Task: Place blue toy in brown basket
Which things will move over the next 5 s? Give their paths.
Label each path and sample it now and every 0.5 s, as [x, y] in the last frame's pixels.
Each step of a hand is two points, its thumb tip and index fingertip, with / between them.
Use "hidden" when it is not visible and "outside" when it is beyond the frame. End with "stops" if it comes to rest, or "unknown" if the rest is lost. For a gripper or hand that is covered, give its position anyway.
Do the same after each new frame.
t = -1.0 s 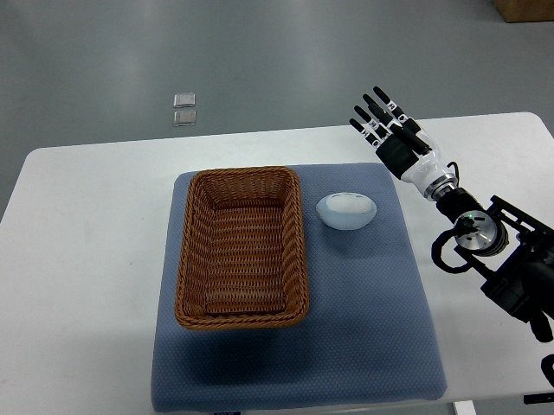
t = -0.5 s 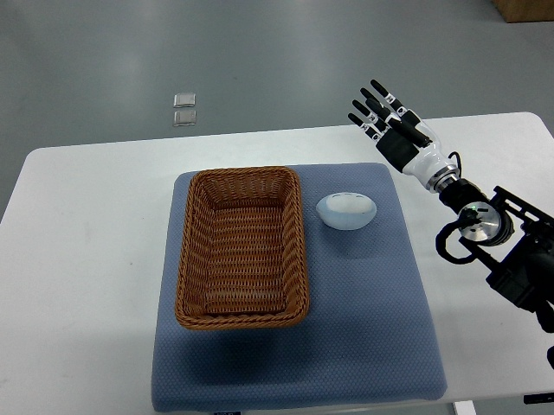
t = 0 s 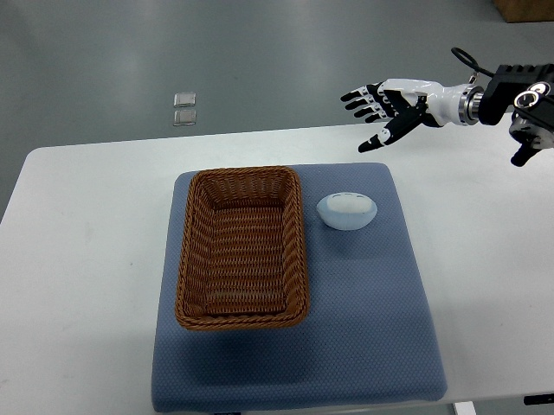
light blue plush toy: [346, 211] [346, 211] [346, 211] [347, 207] [323, 199] [259, 195] [218, 218] [216, 245] [226, 260] [222, 278] [224, 290]
black and white five-fingered robot hand: [361, 149]/[343, 99] [364, 197]/[329, 153] [354, 223]/[322, 180] [354, 223]/[333, 184] [328, 210]/[318, 176] [266, 206]/[253, 170] [224, 228]/[209, 192] [223, 262]/[194, 227] [235, 254]/[188, 204] [244, 195]/[204, 140] [259, 143]/[232, 80]

